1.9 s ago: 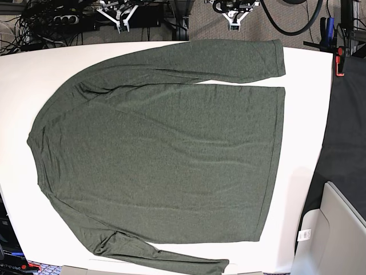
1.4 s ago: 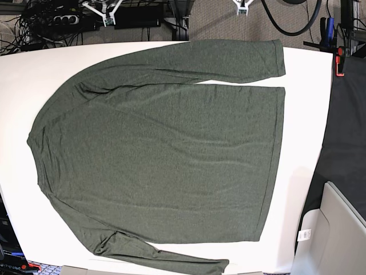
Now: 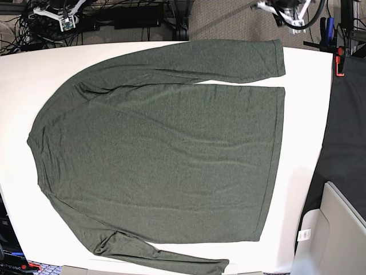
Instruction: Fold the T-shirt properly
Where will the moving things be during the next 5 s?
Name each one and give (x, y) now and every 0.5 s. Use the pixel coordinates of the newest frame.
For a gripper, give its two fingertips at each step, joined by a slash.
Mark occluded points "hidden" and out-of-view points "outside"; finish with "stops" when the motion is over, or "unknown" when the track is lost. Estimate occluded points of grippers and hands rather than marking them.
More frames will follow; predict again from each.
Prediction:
robot's left gripper: (280, 24)/(279, 24) (288, 43)/(288, 43) (279, 64)/(279, 64) (282, 64)/(281, 65) (287, 65)/(278, 69) (286, 59)/(276, 64) (277, 57)/(267, 63) (260, 59)/(259, 59) (261, 57)/(260, 58) (262, 64)/(261, 64) (261, 63)/(261, 64)
robot's right gripper: (65, 24)/(64, 24) (53, 36)/(52, 36) (53, 45)/(52, 45) (51, 52)/(51, 53) (51, 54)/(51, 55) (51, 55)/(50, 55) (51, 56)/(50, 57) (51, 59)/(50, 60) (58, 69)/(49, 70) (68, 73)/(59, 73) (65, 74)/(58, 71)

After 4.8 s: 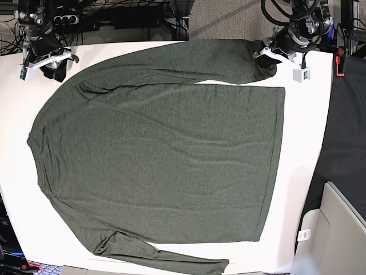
dark green long-sleeve T-shirt: (160, 150) (160, 150) (160, 150) (160, 149) (159, 147) (159, 147) (159, 148) (160, 148) (156, 148) (151, 147) (151, 151)
robot's left gripper: (261, 64)/(261, 64) (261, 64)/(261, 64) (261, 63)/(260, 64) (261, 64)/(261, 64) (266, 58)/(265, 58) (267, 66)/(267, 67) (268, 70)/(267, 71) (268, 70)/(267, 70) (269, 71)/(268, 72) (268, 58)/(267, 58) (271, 89)/(270, 89)
robot's right gripper: (67, 77)/(59, 74) (68, 77)/(61, 72) (76, 91)/(71, 86) (80, 82)/(80, 82) (52, 69)/(51, 68) (50, 73)/(45, 72) (81, 77)/(74, 73) (85, 87)/(83, 84) (69, 80)/(69, 79) (58, 66)/(57, 66) (49, 92)/(48, 91)

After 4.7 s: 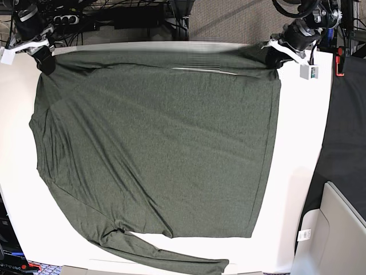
dark green long-sleeve T-shirt: (150, 146) (151, 155) (152, 159) (152, 159) (152, 159) (152, 159) (152, 159) (153, 158) (154, 151) (154, 145) (152, 165)
robot's left gripper: (271, 65)/(270, 66) (272, 105)/(271, 105) (266, 110)/(265, 110) (267, 97)/(260, 99) (280, 73)/(270, 78) (270, 73)/(258, 80) (260, 85)/(249, 93) (252, 87)/(251, 87) (263, 73)/(263, 73) (270, 62)/(269, 63) (275, 107)/(274, 107)
robot's right gripper: (54, 71)/(54, 71) (51, 100)/(50, 100) (61, 110)/(61, 110) (60, 109)/(60, 109) (60, 108)/(60, 107) (60, 109)/(60, 108) (60, 109)/(60, 108) (60, 106)/(60, 106) (59, 99)/(59, 99) (48, 86)/(47, 86) (46, 121)/(46, 120)

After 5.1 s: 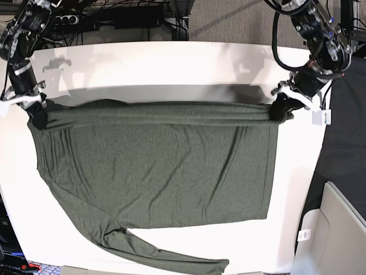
robot's left gripper: (275, 115)/(274, 115) (265, 130)/(265, 130) (263, 124)/(262, 124) (272, 115)/(266, 118) (269, 98)/(261, 103) (259, 110)/(252, 117) (256, 118)/(255, 118) (260, 113)/(260, 113) (262, 110)/(262, 110) (261, 102)/(257, 107) (270, 106)/(267, 113)
robot's right gripper: (46, 126)/(46, 126) (59, 152)/(59, 152) (66, 153)/(64, 151) (64, 144)/(60, 140) (54, 123)/(49, 118) (54, 123)/(49, 119) (56, 116)/(52, 112) (58, 110)/(54, 105) (56, 120)/(53, 115) (53, 119)/(50, 113) (52, 119)/(50, 113)

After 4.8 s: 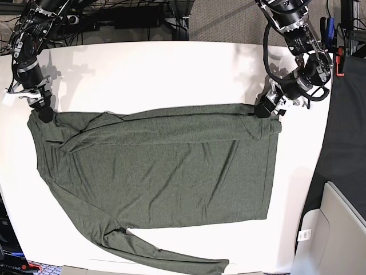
robot's left gripper: (262, 108)/(258, 114) (273, 103)/(270, 110) (268, 109)/(264, 116) (265, 112)/(261, 117) (266, 113)/(265, 113) (266, 111)/(265, 112) (265, 110)/(265, 110) (265, 105)/(264, 105) stops
robot's right gripper: (53, 119)/(50, 113) (52, 119)/(50, 113) (52, 119)/(50, 113) (52, 118)/(50, 112) (51, 118)/(49, 112) (48, 121)/(47, 116) (32, 114)/(27, 110) (22, 123)/(16, 116) (35, 127)/(27, 121) (37, 116)/(32, 109) (43, 122)/(37, 114)

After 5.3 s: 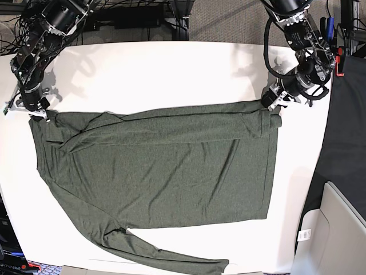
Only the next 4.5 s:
dark green long-sleeve T-shirt: (153, 172) (151, 167) (149, 153) (148, 140) (145, 128) stops
robot's left gripper: (265, 104)/(265, 105) (266, 97)/(266, 97) (269, 78)/(268, 78) (271, 62)/(270, 63) (285, 59)/(284, 59) (289, 58)/(289, 58) (299, 61)/(295, 63) (297, 132)/(290, 138) (283, 162)/(276, 170) (268, 174)/(259, 180)
robot's right gripper: (44, 118)/(44, 117) (38, 105)/(38, 105) (28, 88)/(27, 87) (25, 75)/(24, 74) (18, 69)/(18, 69) (15, 67)/(14, 65) (4, 66)/outside outside (25, 167)/(17, 161) (31, 177)/(23, 171)

